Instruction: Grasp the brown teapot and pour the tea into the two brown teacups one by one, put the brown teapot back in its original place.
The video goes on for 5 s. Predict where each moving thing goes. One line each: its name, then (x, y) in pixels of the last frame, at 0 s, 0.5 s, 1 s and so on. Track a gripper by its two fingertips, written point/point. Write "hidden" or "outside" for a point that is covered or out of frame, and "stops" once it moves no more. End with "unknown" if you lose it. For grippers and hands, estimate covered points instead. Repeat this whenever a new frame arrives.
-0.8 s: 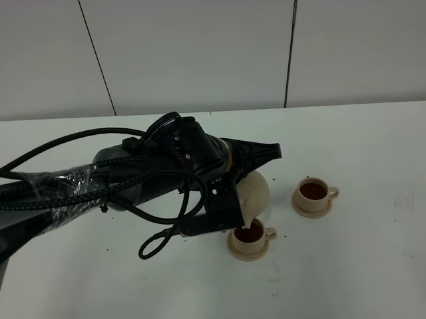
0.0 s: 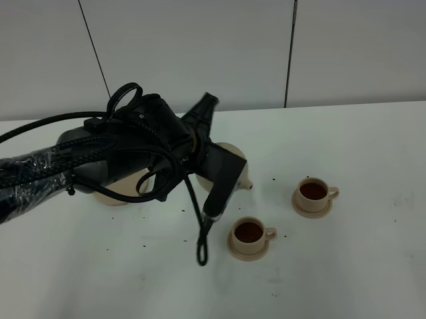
brown teapot: (220, 169) (208, 182) (205, 190) (201, 197) (198, 205) (199, 208) (191, 208) (161, 195) (132, 182) (108, 165) (112, 168)
black robot gripper: (196, 157)/(190, 163) (182, 177)/(180, 185) (178, 183)/(175, 191) (174, 190)/(171, 198) (170, 196)/(167, 204) (171, 197)/(167, 205) (164, 196)/(161, 204) (136, 193)/(136, 199) (107, 191)/(112, 195) (85, 183)/(92, 186) (93, 187)/(101, 189)

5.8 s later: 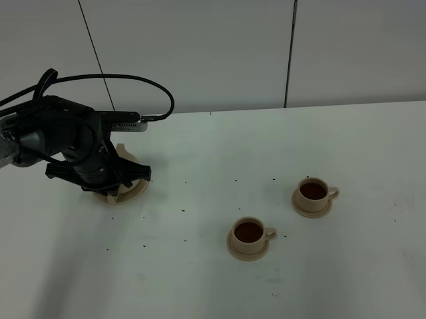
black robot gripper: (106, 193)/(116, 194) (106, 194)/(116, 195) (95, 198)/(120, 199) (53, 200)/(82, 207) (0, 219)/(31, 223) outside outside outside outside outside outside

